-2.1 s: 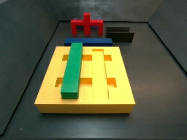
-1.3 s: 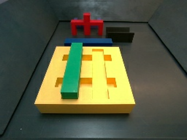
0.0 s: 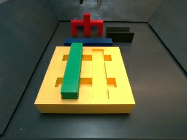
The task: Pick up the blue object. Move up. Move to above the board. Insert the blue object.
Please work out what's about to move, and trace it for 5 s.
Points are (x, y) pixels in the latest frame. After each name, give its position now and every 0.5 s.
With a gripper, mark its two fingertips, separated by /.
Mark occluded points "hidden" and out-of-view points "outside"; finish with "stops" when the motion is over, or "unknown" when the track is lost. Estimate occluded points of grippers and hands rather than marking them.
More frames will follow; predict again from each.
blue rectangular bar: (88, 43) (88, 43) (88, 43) (88, 43) (88, 43) (88, 43) (88, 43) (88, 42) (88, 42) (89, 41) (90, 37)
white robot gripper: (81, 4)/(99, 6) (83, 13)/(97, 19) (85, 22)/(93, 31) (87, 31)/(89, 41) (86, 33)/(87, 43) (85, 36)/(85, 46) (85, 38)/(84, 48) (85, 39)/(84, 47) (85, 40)/(84, 46) (85, 40)/(85, 45) (86, 36)/(86, 41)

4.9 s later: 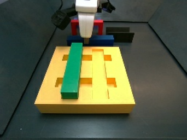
blue rectangular bar: (90, 41) (91, 25) hidden hidden hidden hidden hidden hidden (108, 4) (113, 34) (107, 61)
white robot gripper: (86, 39)/(86, 44) (86, 23)/(86, 27) outside outside outside outside outside outside outside (103, 41)/(123, 41) (98, 59)/(116, 59)

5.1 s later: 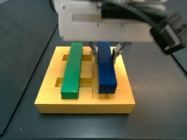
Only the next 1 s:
blue rectangular bar: (106, 66) (100, 71) (100, 72)
white robot gripper: (97, 64)/(114, 64) (91, 69)/(108, 70) (91, 72)/(108, 73)

